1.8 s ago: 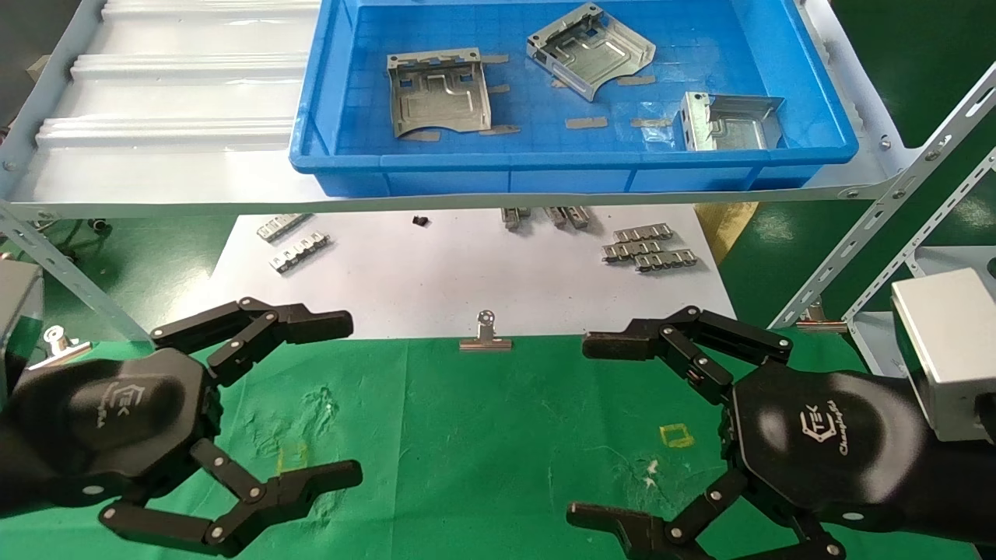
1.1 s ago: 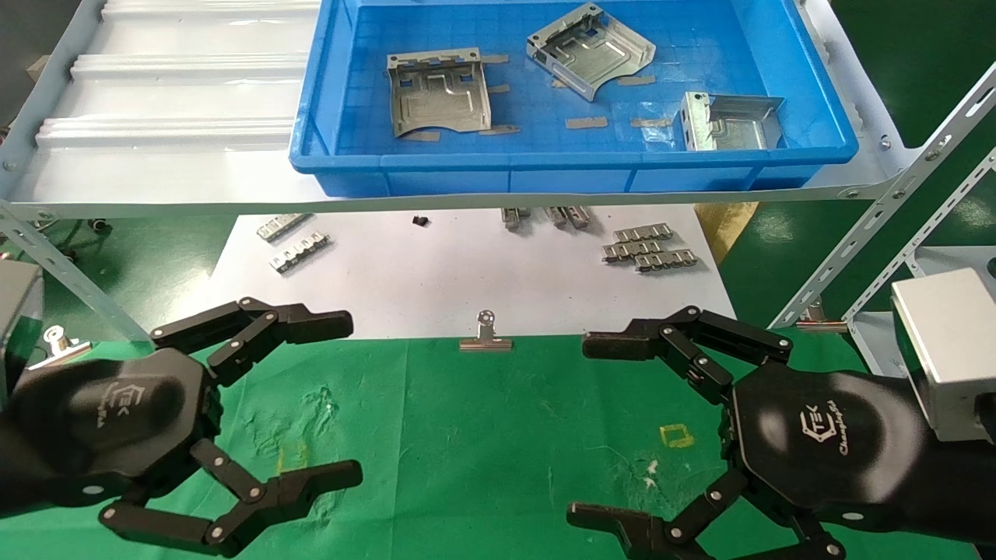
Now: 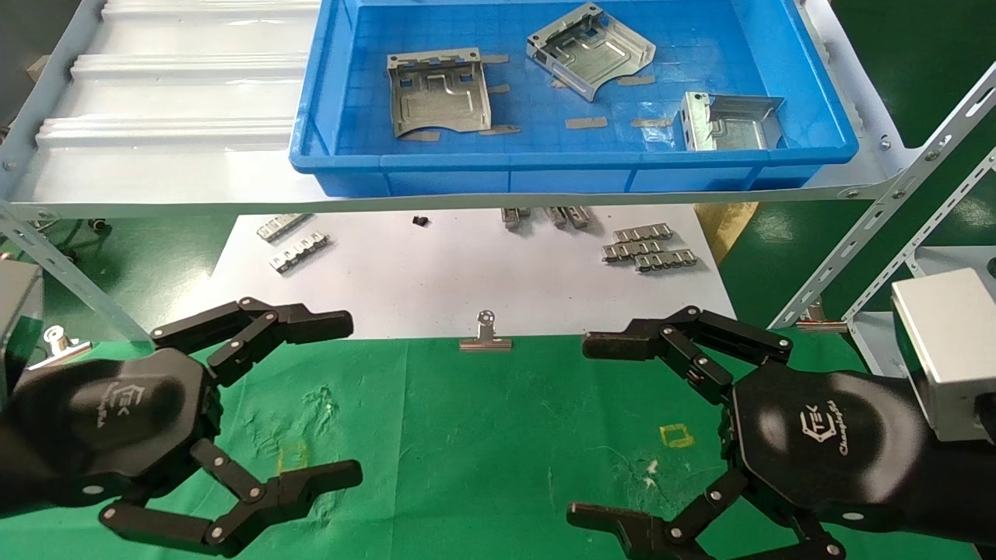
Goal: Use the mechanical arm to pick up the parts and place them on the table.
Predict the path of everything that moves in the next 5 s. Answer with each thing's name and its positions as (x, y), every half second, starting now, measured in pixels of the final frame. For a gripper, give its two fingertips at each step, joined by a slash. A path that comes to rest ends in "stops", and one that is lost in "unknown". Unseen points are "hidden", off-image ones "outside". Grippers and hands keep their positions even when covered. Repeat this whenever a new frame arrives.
robot's left gripper: (343, 426)/(337, 303) (343, 426)/(337, 303) (345, 423)/(339, 305) (355, 406)/(349, 314) (366, 375)/(362, 336) (367, 360)/(366, 350) stops
robot's right gripper: (587, 532)/(590, 391) (587, 532)/(590, 391) (587, 532)/(590, 391) (587, 532)/(590, 391) (587, 532)/(590, 391) (587, 532)/(590, 391) (587, 532)/(590, 391) (587, 528)/(591, 387) (555, 286)/(582, 187) (521, 86)/(566, 29) (524, 101)/(567, 59)

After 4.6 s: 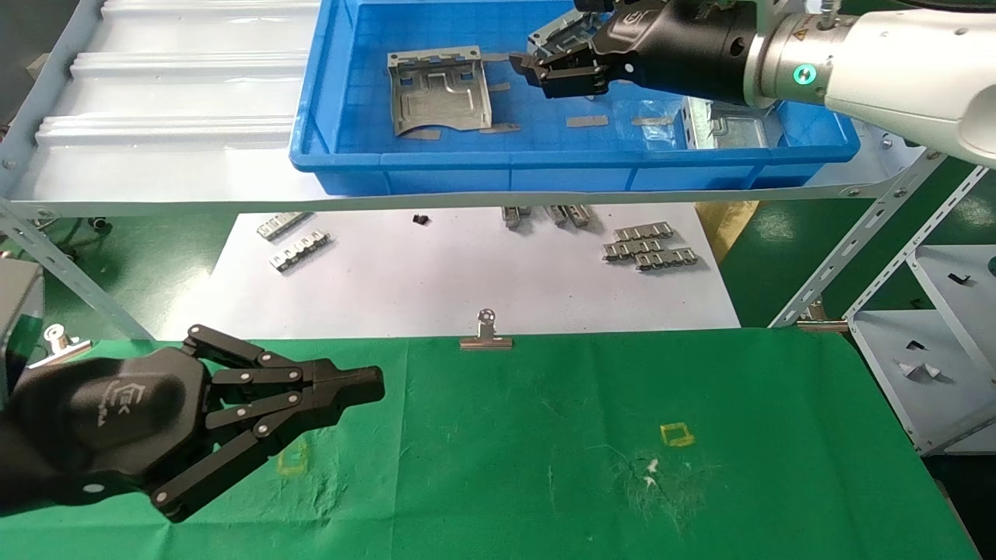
stamped metal bracket: (590, 51) (592, 51) (593, 50) (595, 50) hidden hidden hidden (604, 345) (631, 371) (658, 396) (680, 417)
robot's left gripper: (367, 358)/(366, 352) (367, 361)/(366, 349) (365, 380)/(361, 332) (353, 411)/(347, 311) (344, 424)/(338, 304) stops
robot's right gripper: (520, 88)/(565, 35) (527, 99)/(570, 59) (548, 80)/(583, 54) (545, 88)/(559, 77) (546, 52)/(549, 49) (527, 33)/(529, 30) (552, 189)/(552, 184) (623, 407)/(622, 402) (695, 496)/(694, 492) (691, 487)/(690, 484) (691, 485)/(690, 481)

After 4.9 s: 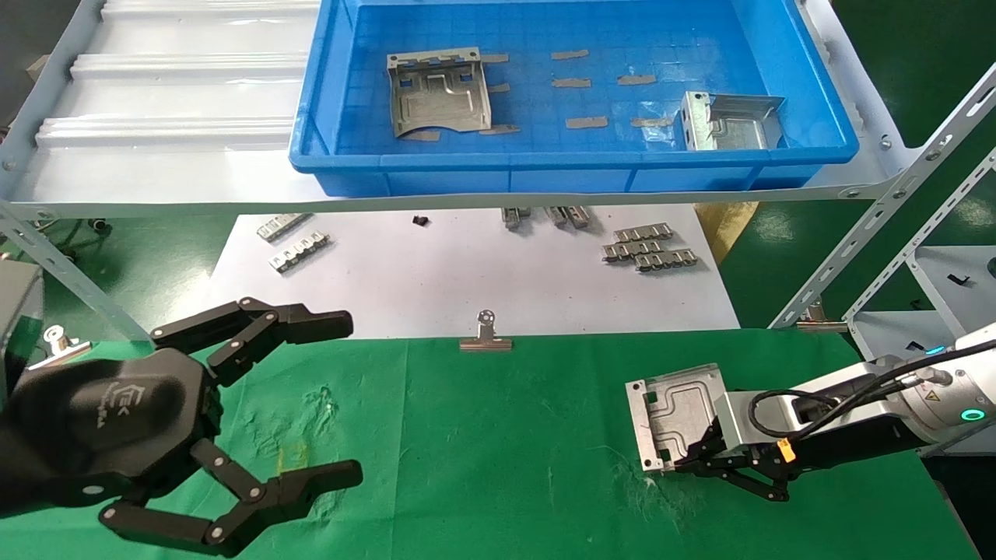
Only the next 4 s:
robot's right gripper: (690, 485)/(689, 481) (695, 484)/(694, 479) (652, 436)/(648, 412) (617, 401)/(616, 345) (597, 430)/(597, 352) (570, 449)/(574, 359) (565, 469)/(571, 364) (579, 509)/(583, 380) unknown

